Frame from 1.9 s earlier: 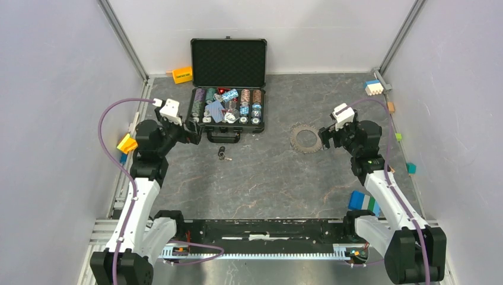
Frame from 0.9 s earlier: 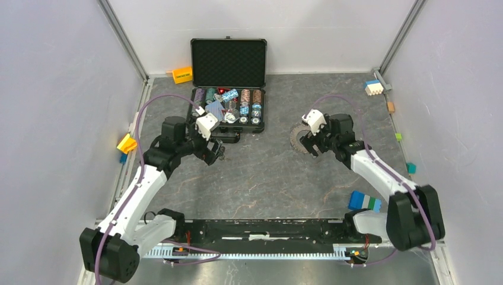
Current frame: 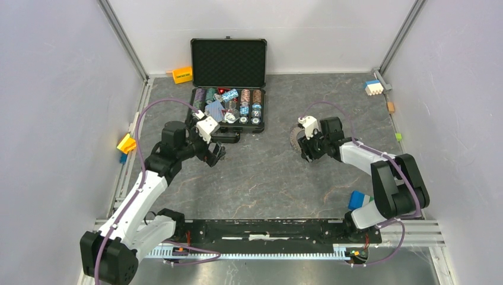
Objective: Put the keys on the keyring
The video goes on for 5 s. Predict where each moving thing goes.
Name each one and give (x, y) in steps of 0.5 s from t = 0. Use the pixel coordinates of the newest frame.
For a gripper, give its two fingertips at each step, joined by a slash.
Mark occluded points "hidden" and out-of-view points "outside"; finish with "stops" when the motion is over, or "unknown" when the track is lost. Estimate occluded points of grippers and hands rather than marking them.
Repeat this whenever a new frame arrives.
large metal keyring: (306, 139) (306, 139) (305, 135) (304, 144) (283, 157) (271, 158) (268, 160) (276, 160) (274, 159) (263, 164) (262, 167)
robot's left gripper: (210, 137)/(225, 151) (211, 137)/(225, 151) (210, 136)/(225, 151) (229, 125)/(239, 141) (256, 139)/(258, 154) (270, 150)/(270, 156) (270, 154)/(270, 157) (272, 152)/(272, 153) (272, 153)/(272, 153) (268, 154)/(268, 154) (266, 158)/(266, 158)
robot's right gripper: (302, 155)/(311, 149) (303, 152)/(307, 148) (308, 147)/(308, 147) (310, 134)/(310, 134) (284, 146)/(284, 146) (273, 151)/(273, 151) (271, 151)/(271, 151) (270, 150)/(270, 150) (271, 152)/(271, 149) (274, 159)/(274, 148) (273, 157)/(273, 150)

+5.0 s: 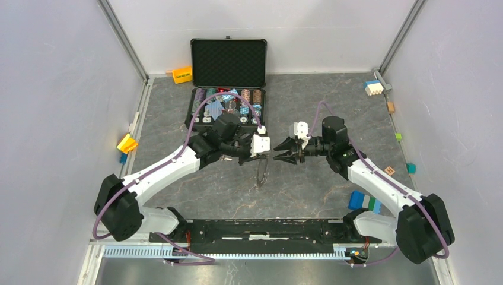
large metal keyring: (263, 168) (267, 169) (268, 169) (271, 168) (273, 159) (273, 163) (273, 167) (272, 167) (272, 167) (271, 168) (272, 163)

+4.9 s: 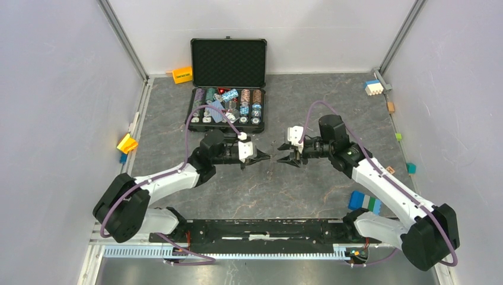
large metal keyring: (272, 162) (273, 167) (275, 169) (274, 169) (273, 169) (272, 169) (271, 169) (271, 168) (257, 167) (239, 172) (227, 180)
robot's left gripper: (271, 157)/(271, 157) (272, 160)/(272, 160) (273, 159)/(273, 159) (274, 160)/(274, 160) (273, 157)/(273, 158) (274, 158)/(274, 159) (274, 160)/(274, 160) (273, 159)/(273, 159) (265, 158)/(265, 158) (239, 167)/(239, 167) (225, 173)/(225, 173)
robot's right gripper: (277, 160)/(277, 149) (274, 165)/(274, 158) (274, 162)/(273, 159) (274, 159)/(274, 159) (276, 158)/(276, 158) (276, 160)/(276, 160) (276, 160)/(276, 160) (275, 163)/(276, 158) (275, 159)/(275, 149) (264, 133)/(266, 123) (228, 139)/(229, 131)

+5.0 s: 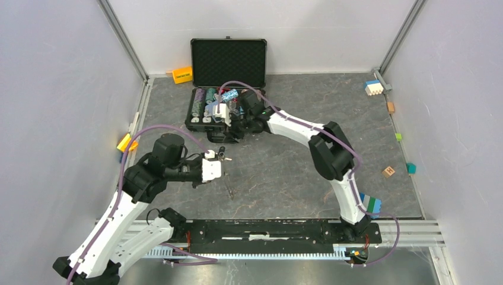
large metal keyring: (226, 179) (232, 185) (235, 189) (232, 189) stops
robot's right gripper: (224, 141)/(224, 133) (226, 149)/(225, 142) (224, 155)/(223, 150) (221, 155)/(220, 150) (221, 156)/(220, 152) (221, 154)/(221, 154) (227, 154)/(227, 154) (228, 154)/(227, 145) (227, 158)/(226, 148) (226, 158)/(225, 152) (226, 156)/(225, 154)

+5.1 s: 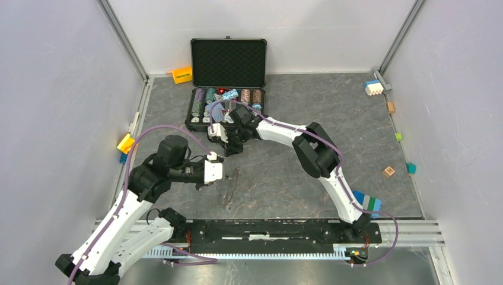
large metal keyring: (232, 187) (233, 185) (233, 187) (231, 188) (232, 186) (232, 186) (232, 188) (231, 187) (235, 184) (238, 181) (240, 181)
black-headed key: (223, 157) (223, 157) (223, 157) (223, 157) (223, 157) (223, 157) (230, 157) (243, 155) (261, 151) (271, 153) (274, 157)
robot's left gripper: (229, 177)/(229, 177) (228, 177)/(228, 177) (228, 178)/(228, 178) (228, 178)/(228, 178) (228, 178)/(228, 178) (228, 178)/(228, 178) (228, 178)/(228, 178) (228, 178)/(228, 178) (231, 176)/(231, 176) (239, 169)/(239, 169) (240, 169)/(240, 169)
robot's right gripper: (226, 155)/(226, 155) (227, 156)/(227, 156) (226, 157)/(226, 148) (225, 159)/(223, 150) (224, 161)/(222, 154) (224, 160)/(223, 157) (224, 159)/(224, 159) (235, 153)/(235, 153) (261, 147)/(261, 147) (275, 146)/(275, 146) (287, 157)/(287, 157)

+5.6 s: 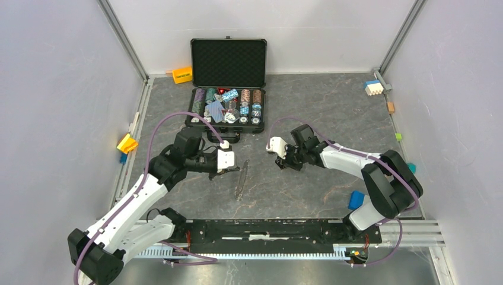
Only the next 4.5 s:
large metal keyring: (242, 179) (242, 178) (241, 179) (241, 179) (243, 178) (247, 176) (250, 172) (252, 166) (252, 170) (255, 173)
black-headed key: (279, 163) (280, 164) (279, 163) (278, 164) (278, 161) (277, 157) (274, 156) (274, 155) (272, 159) (265, 161)
robot's left gripper: (240, 169)/(240, 169) (239, 170)/(239, 170) (239, 169)/(239, 169) (239, 169)/(239, 169) (239, 170)/(239, 170) (243, 168)/(243, 168) (248, 161)/(248, 161) (248, 156)/(248, 156) (250, 158)/(250, 158) (255, 165)/(255, 165)
robot's right gripper: (285, 165)/(285, 165) (285, 170)/(286, 166) (284, 171)/(285, 166) (285, 169)/(285, 169) (285, 169)/(285, 169) (280, 156)/(280, 156) (274, 152)/(274, 152) (276, 152)/(276, 152) (274, 154)/(274, 154) (264, 159)/(264, 159)

